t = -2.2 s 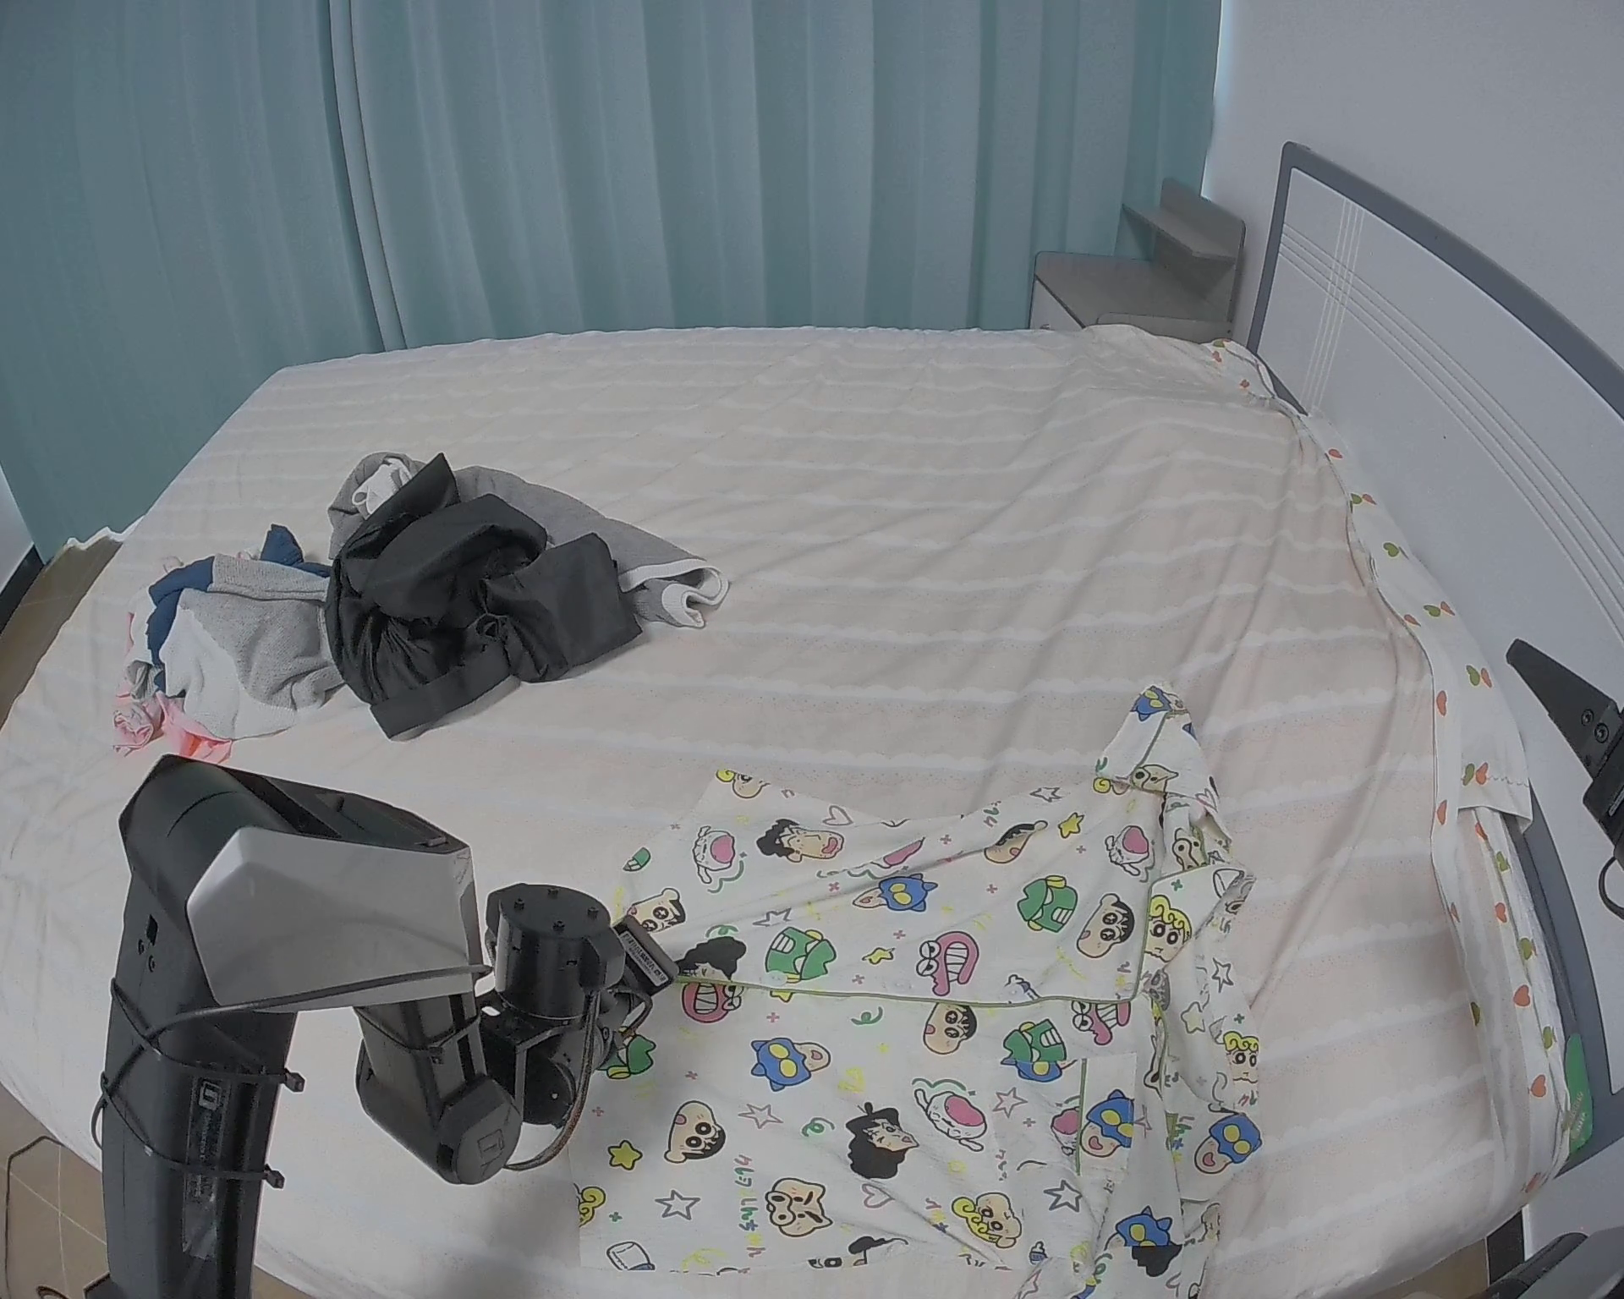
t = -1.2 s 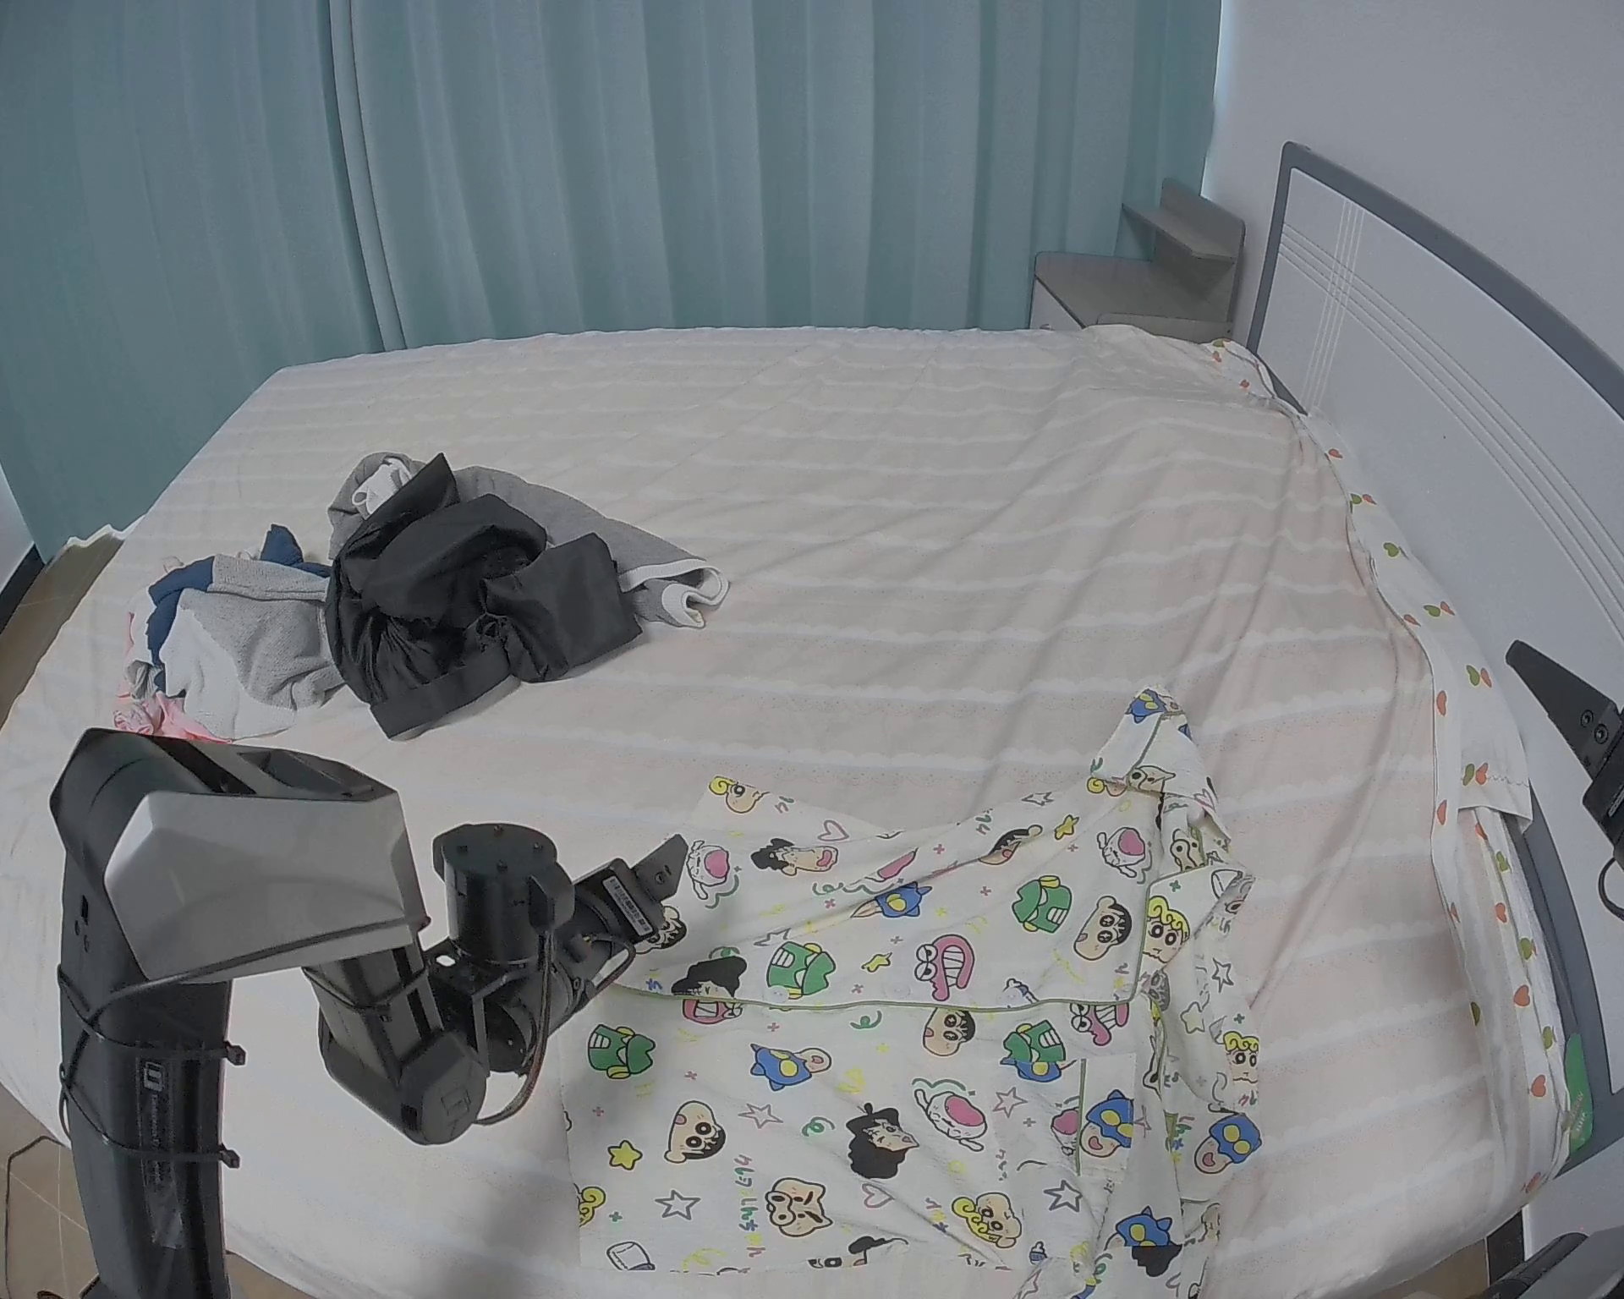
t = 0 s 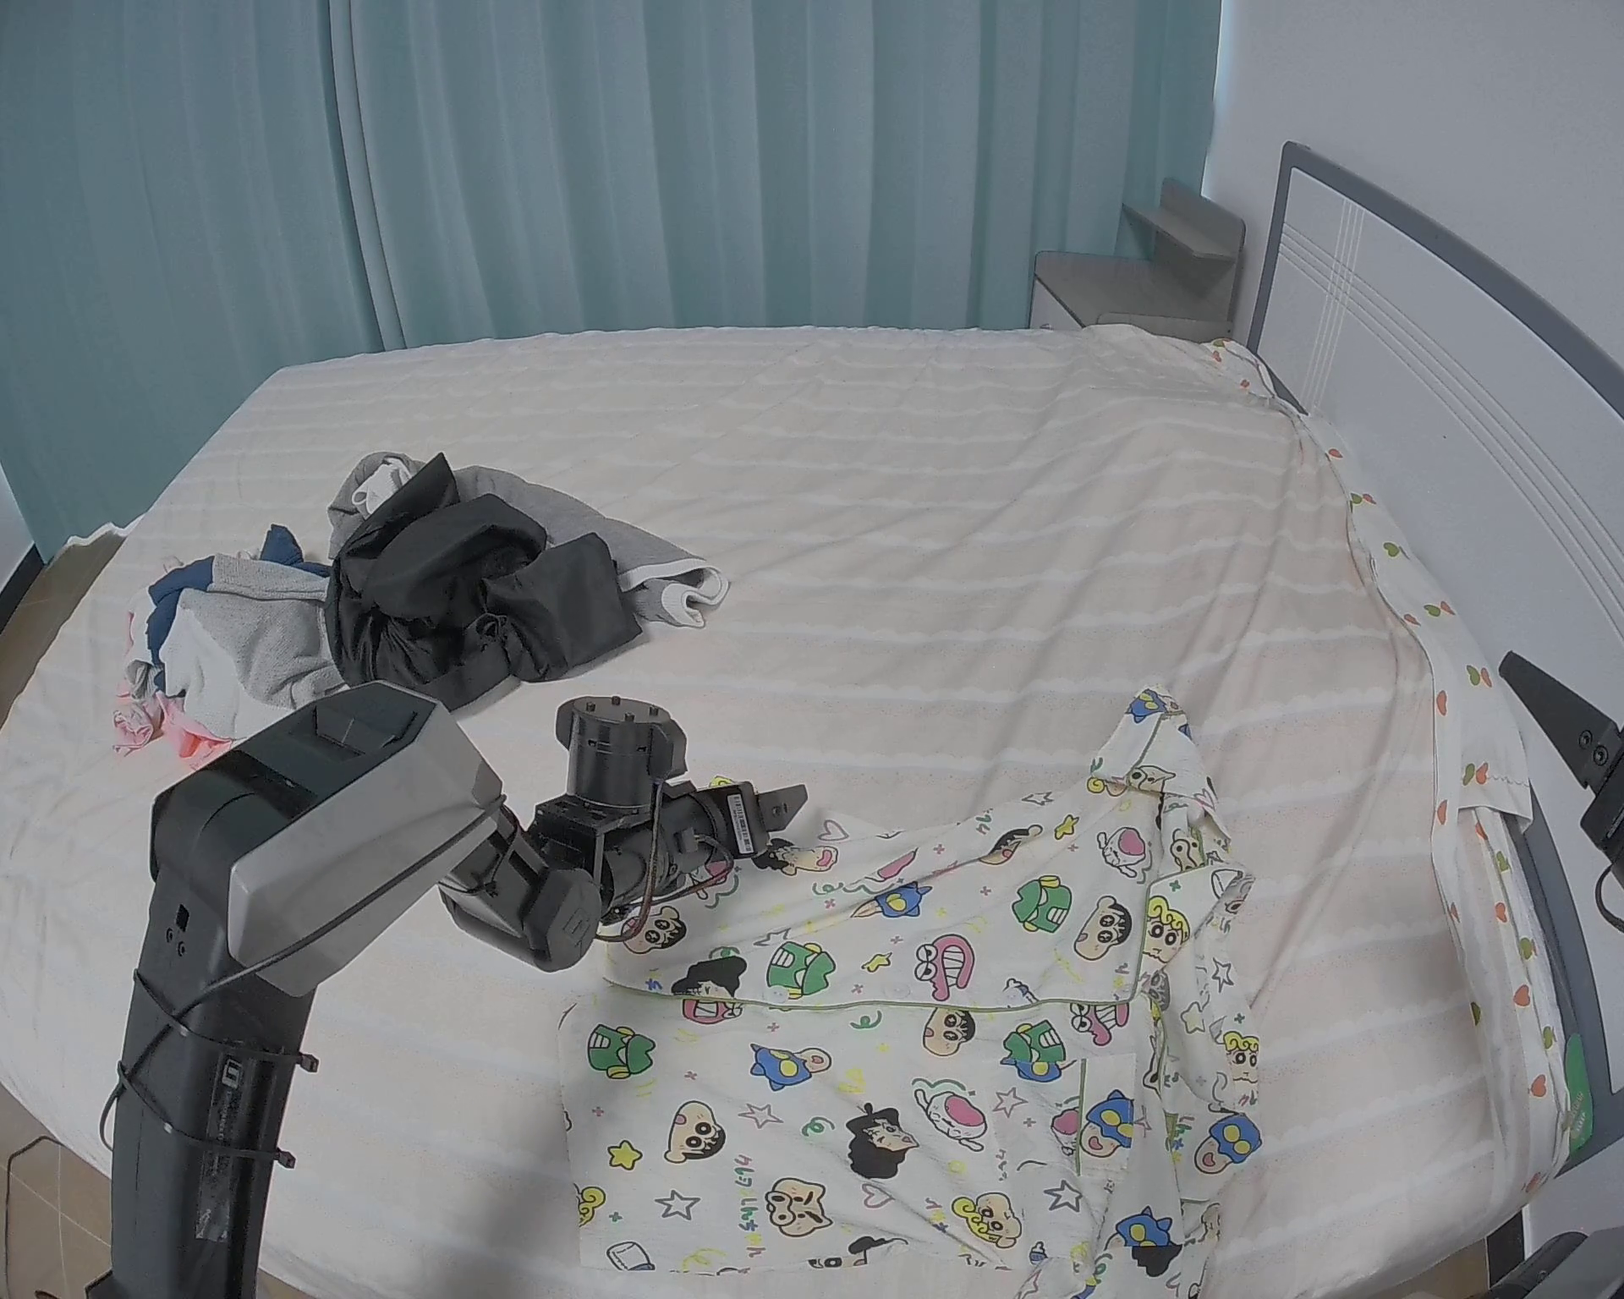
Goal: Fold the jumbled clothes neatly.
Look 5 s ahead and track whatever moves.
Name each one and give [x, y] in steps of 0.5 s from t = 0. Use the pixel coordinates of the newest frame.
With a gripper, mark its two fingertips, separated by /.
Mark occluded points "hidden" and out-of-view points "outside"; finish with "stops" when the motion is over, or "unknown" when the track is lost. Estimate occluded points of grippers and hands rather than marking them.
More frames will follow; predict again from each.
white cartoon-print pajama shirt: [929, 1045] [929, 1045] [929, 1045] [927, 1040] [920, 1026] [912, 1018] [906, 1013] [906, 1017] [906, 1010] [908, 942] [910, 879]
left gripper: [807, 789]/[779, 860] [798, 795]/[778, 862] [785, 808]/[772, 860] [748, 832]/[743, 840] [696, 784]/[691, 792] [654, 751]/[649, 759] [645, 737]/[638, 757] [656, 741]/[636, 810] [656, 861]/[617, 925] [671, 957]/[622, 1016] [699, 990]/[647, 1053]
right gripper: [1502, 660]/[1533, 756] [1502, 660]/[1533, 756] [1502, 660]/[1533, 756] [1502, 661]/[1532, 757] [1500, 665]/[1530, 761] [1500, 665]/[1530, 761] [1499, 665]/[1530, 762] [1497, 668]/[1528, 765] [1474, 702]/[1510, 793] [1373, 847]/[1426, 903] [1315, 787]/[1369, 841]

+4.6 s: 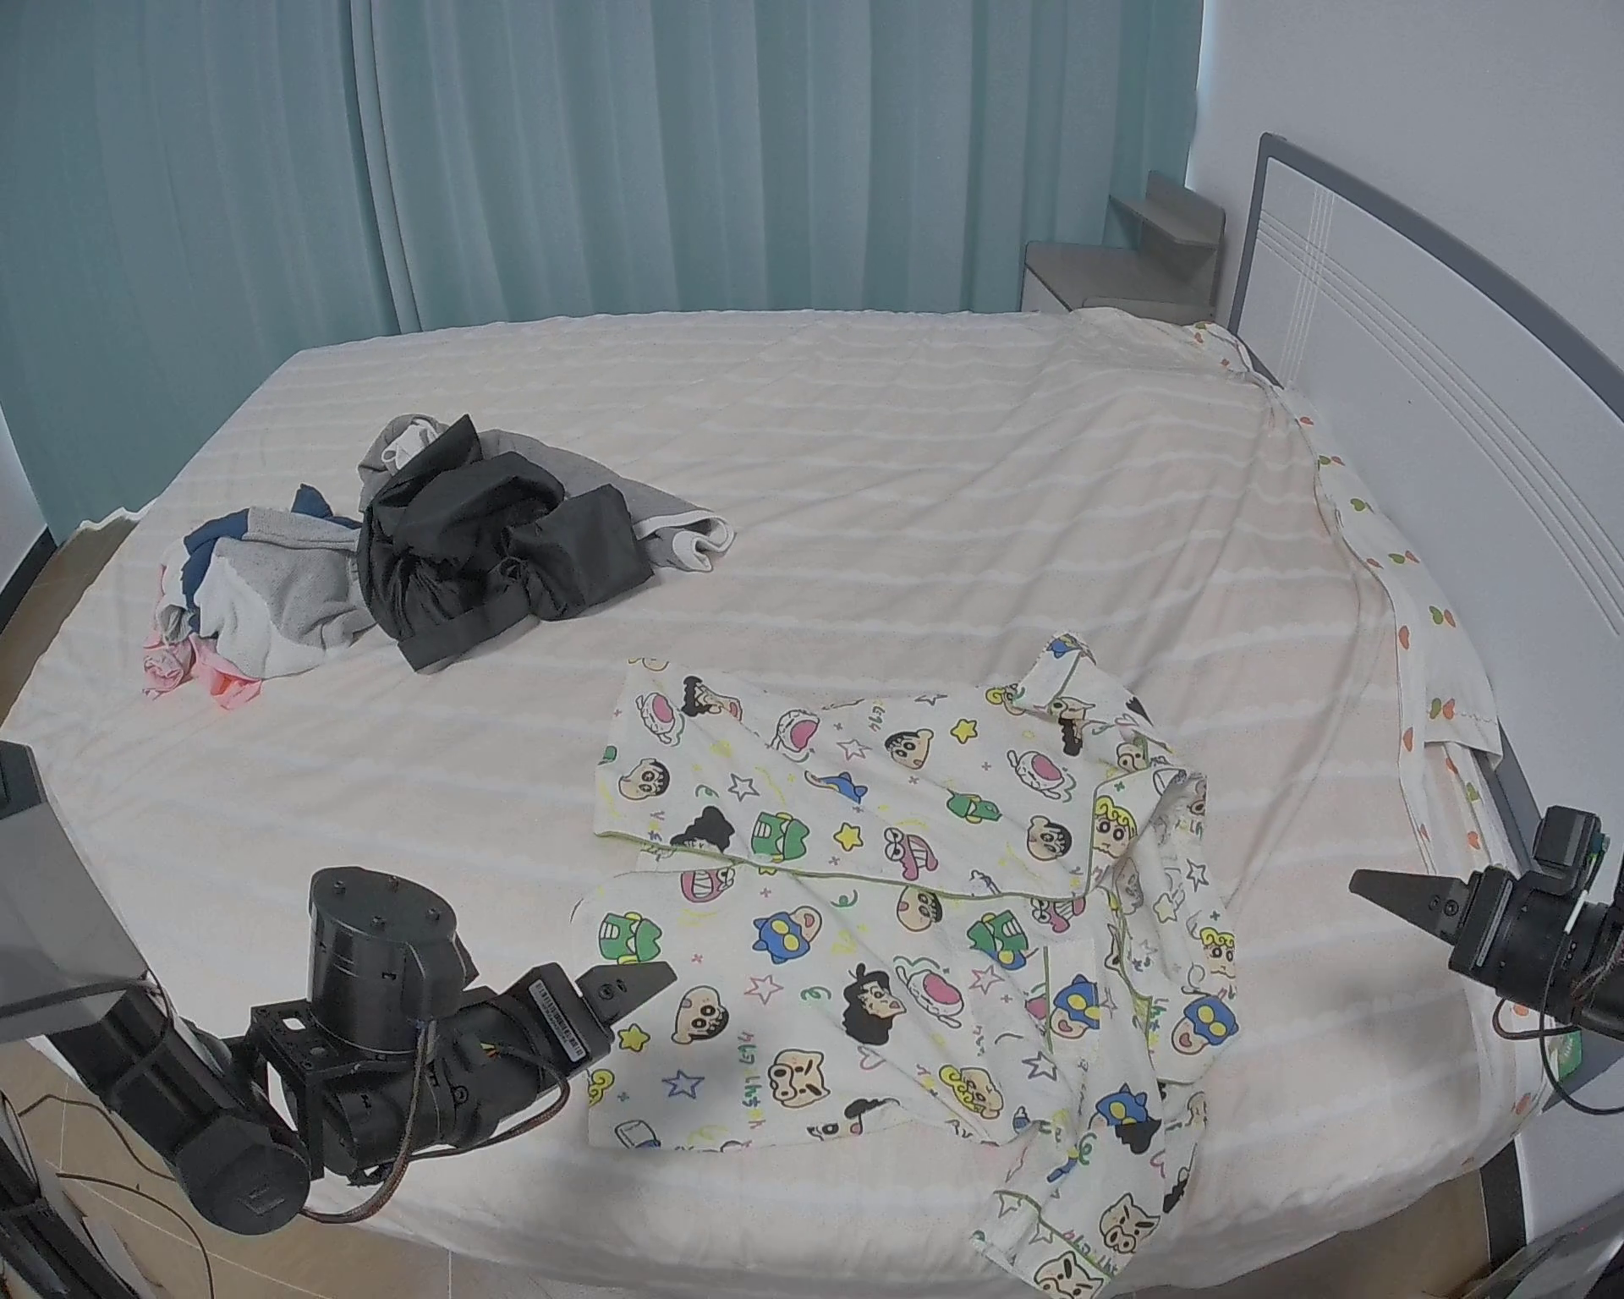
white cartoon-print pajama shirt: [908, 926] [911, 868] [911, 864] [911, 863] [911, 863] [911, 863] [913, 863] [922, 863] [931, 863] [941, 862] [951, 860]
left gripper: [675, 974]/[624, 1033] [705, 995]/[652, 1058] [716, 1045]/[661, 1103] [724, 1070]/[668, 1126] stops
right gripper: [1350, 880]/[1406, 929] [1307, 764]/[1360, 820] [1216, 778]/[1271, 816] [1163, 796]/[1221, 827] [1147, 807]/[1203, 835] [1144, 799]/[1198, 830] [1185, 804]/[1193, 812] [1220, 794]/[1227, 801] [1255, 783]/[1261, 790] [1289, 772]/[1294, 779] [1320, 760]/[1325, 768]

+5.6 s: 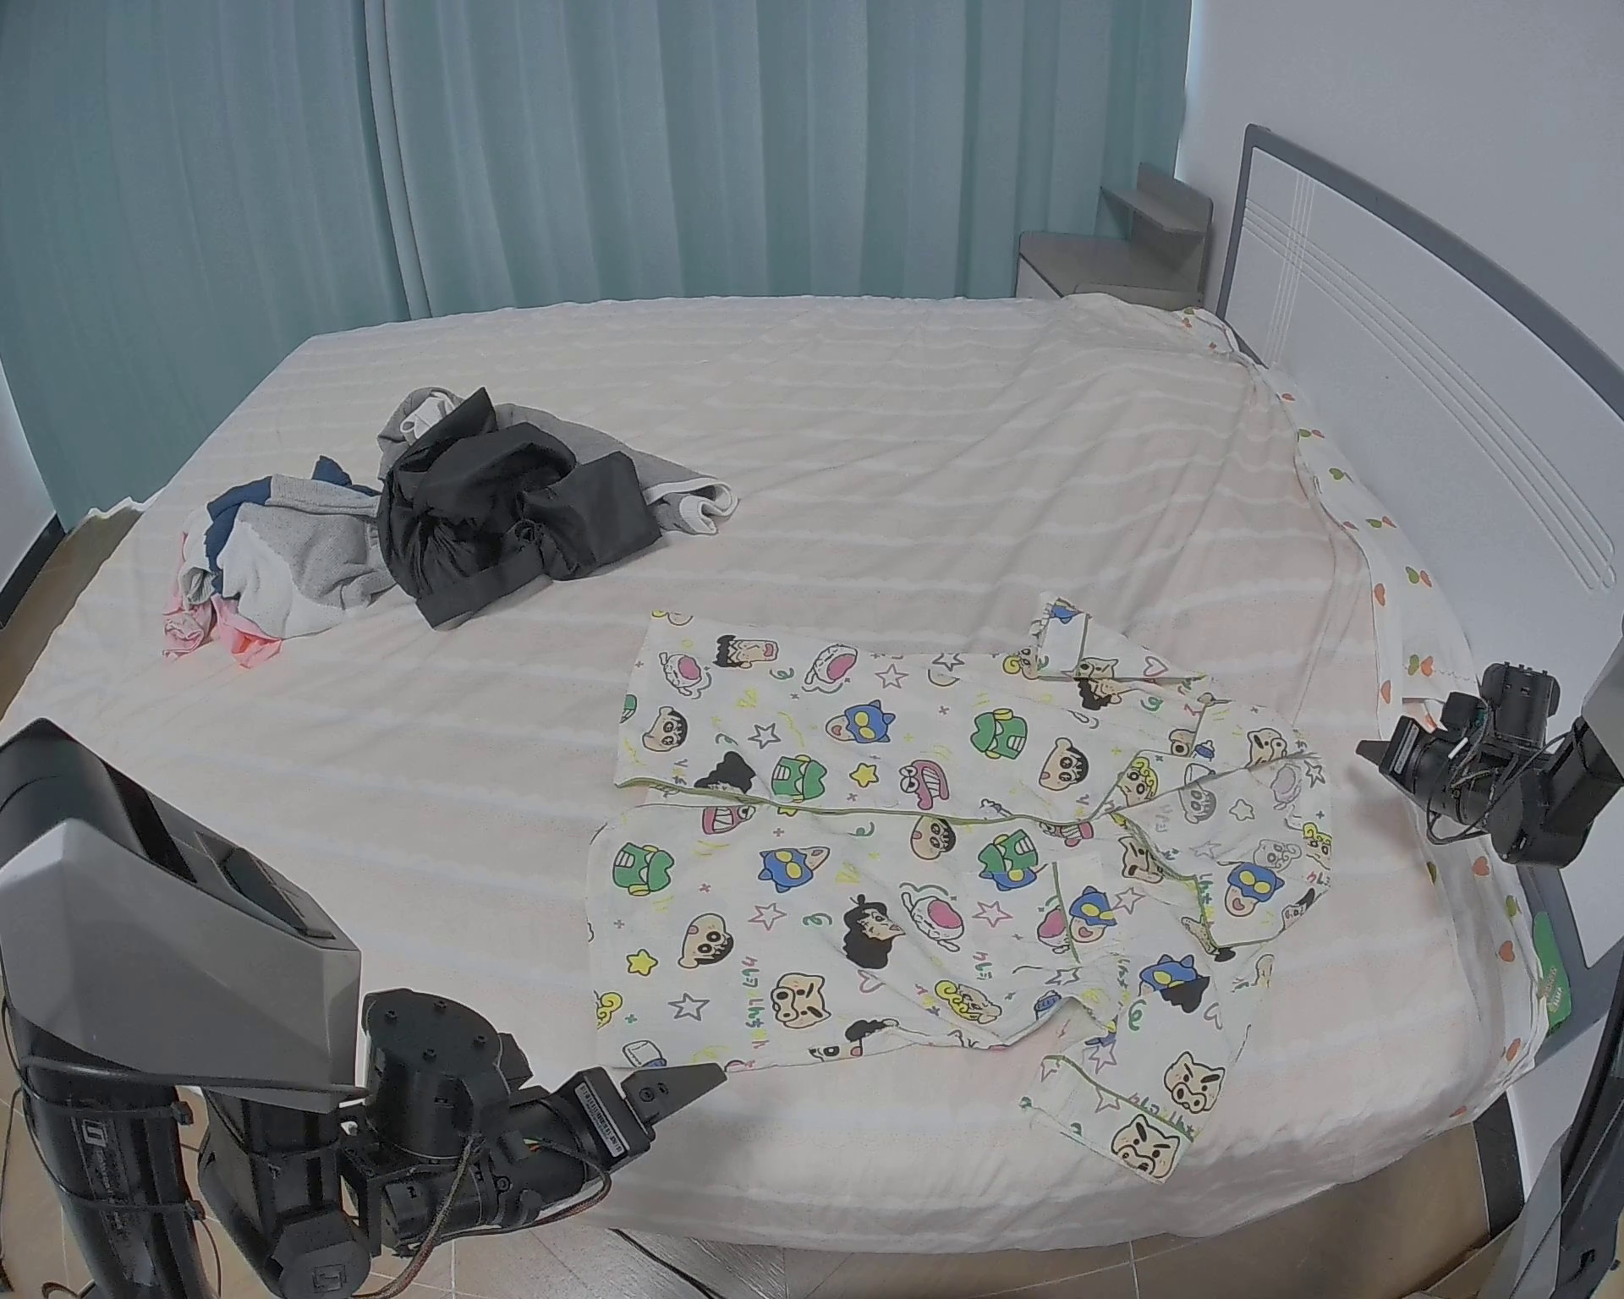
white cartoon-print pajama shirt: [964, 858] [964, 858] [964, 858] [958, 807] [952, 758] [952, 754] [952, 754] [953, 754] [957, 758] stops
left gripper: [728, 1073]/[670, 1129] [728, 1073]/[670, 1129] [723, 1050]/[670, 1114] [736, 1054]/[683, 1120] [736, 1059]/[683, 1124] [736, 1061]/[683, 1124] [738, 1061]/[683, 1124] [736, 1057]/[682, 1122] [733, 1053]/[680, 1119] [735, 1040]/[683, 1107] [738, 1006]/[688, 1075]
right gripper: [1358, 746]/[1363, 754] [1330, 748]/[1375, 792] [1304, 916]/[1358, 949] [1259, 997]/[1315, 1017] [1203, 986]/[1261, 1007] [1125, 998]/[1182, 1021] [1105, 1007]/[1140, 1022] [1137, 997]/[1143, 1005] [1201, 1004]/[1206, 1011] [1233, 1025]/[1238, 1033] [1243, 1024]/[1248, 1032]

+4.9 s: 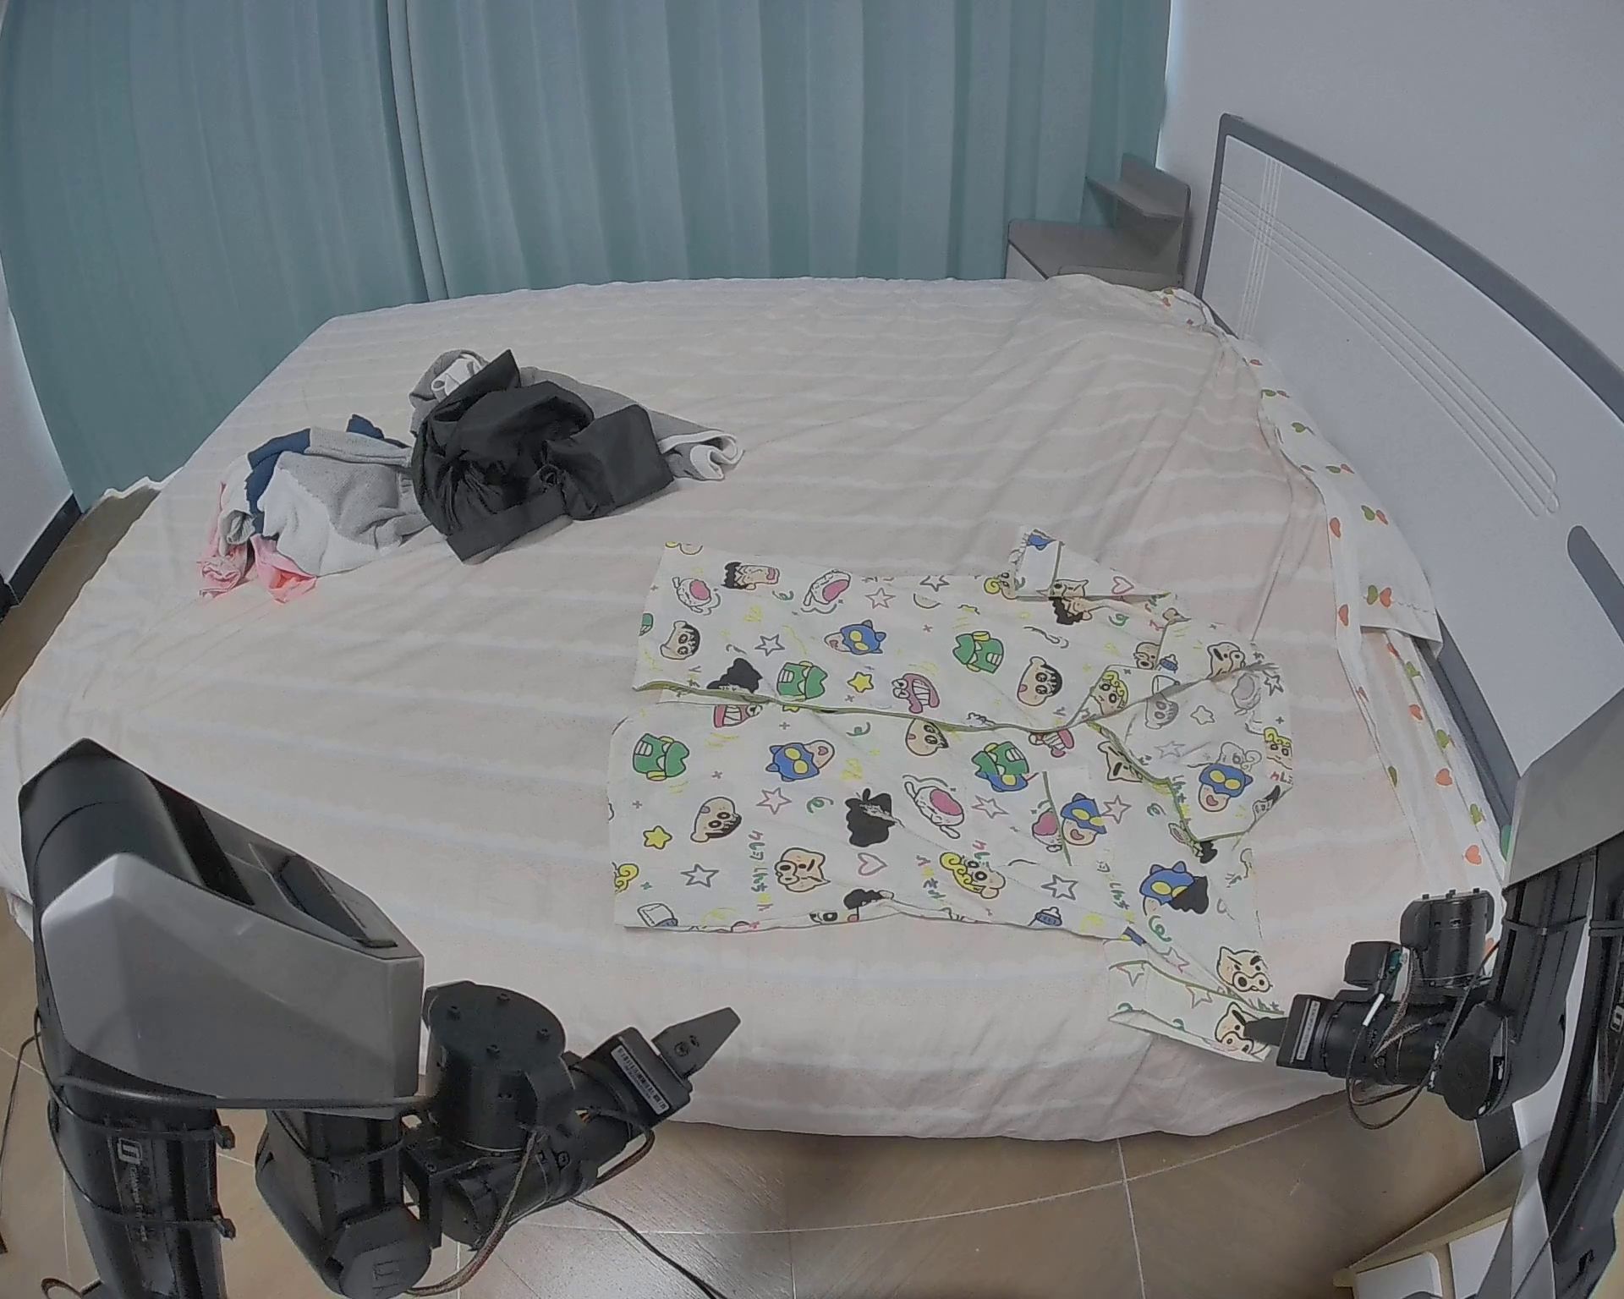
left gripper: [738, 1015]/[688, 1083] [736, 972]/[690, 1043] [721, 870]/[685, 944] [719, 859]/[687, 935] [710, 882]/[691, 932] [692, 919]/[687, 927] [670, 922]/[665, 929] [673, 913]/[664, 931] [680, 863]/[654, 931] [703, 863]/[676, 931] [682, 917]/[672, 937]

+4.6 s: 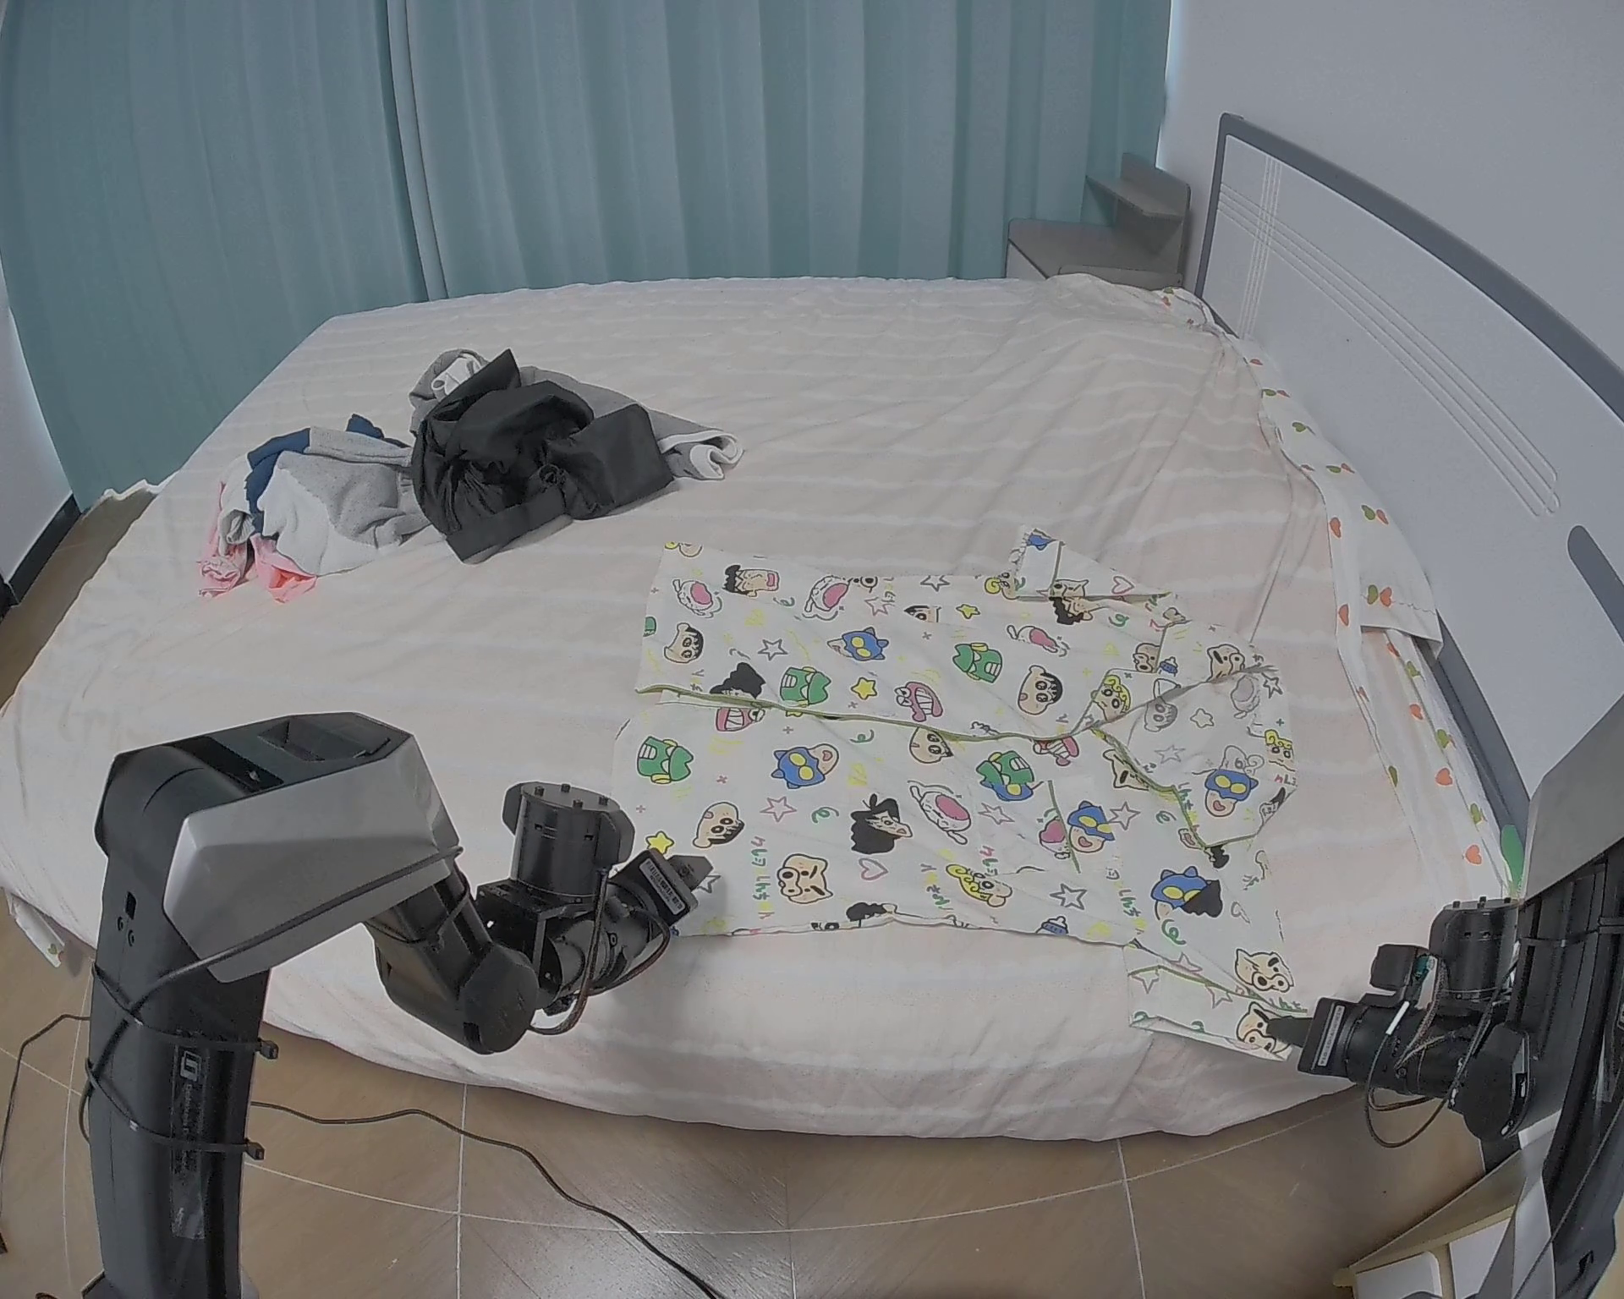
white cartoon-print pajama shirt: [967, 771] [964, 776] [954, 792] [954, 792] [955, 790] [959, 791] [965, 826] [971, 847] [972, 848] [974, 858] [976, 901]
left gripper: [708, 863]/[680, 931] [675, 931]/[670, 939] [647, 959]/[642, 967] [651, 955]/[646, 962] [649, 939]/[644, 947] [647, 916]/[642, 923] [651, 899]/[646, 906] [652, 890]/[647, 897] [634, 886]/[629, 894] [619, 892]/[614, 899] [627, 905]/[622, 913]
right gripper: [1264, 1025]/[1269, 1033] [1266, 1028]/[1271, 1035] [1271, 1033]/[1276, 1040] [1271, 1031]/[1276, 1038] [1276, 1006]/[1281, 1014] [1283, 984]/[1288, 991] [1296, 951]/[1301, 959] [1332, 922]/[1337, 929] [1356, 914]/[1361, 921] [1366, 919]/[1371, 927] [1368, 923]/[1373, 931]

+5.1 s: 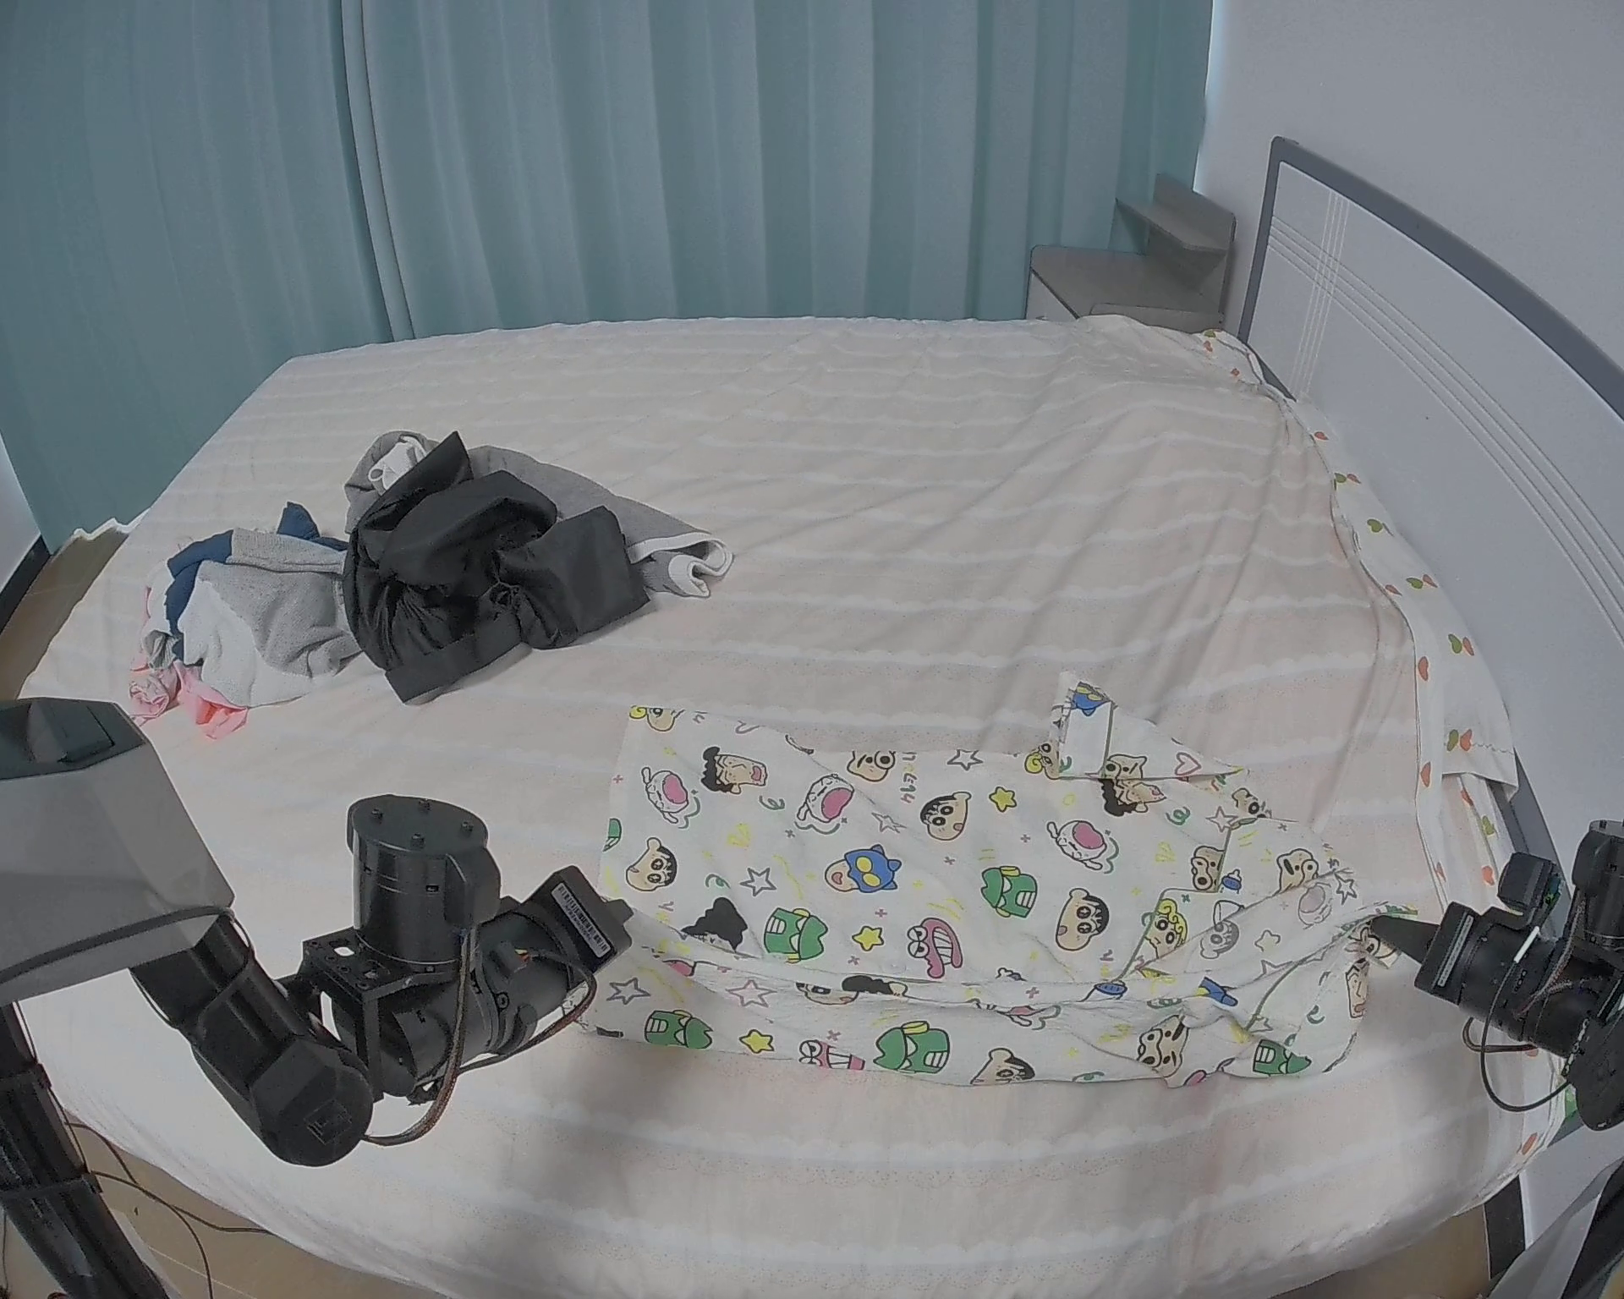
left gripper: [629, 908]/[624, 916] [655, 923]/[650, 931] [675, 923]/[670, 931] [681, 923]/[676, 931] [687, 910]/[681, 921] [699, 879]/[687, 913] [695, 832]/[672, 911] [692, 870]/[656, 939] [689, 901]/[640, 963] stops
right gripper: [1368, 923]/[1373, 931] [1357, 894]/[1362, 902] [1339, 874]/[1344, 882] [1319, 860]/[1324, 868] [1303, 848]/[1308, 857] [1295, 830]/[1310, 854] [1292, 799]/[1330, 858] [1248, 872]/[1292, 922] [1218, 933]/[1265, 976] [1238, 927]/[1284, 972] [1246, 868]/[1292, 923]

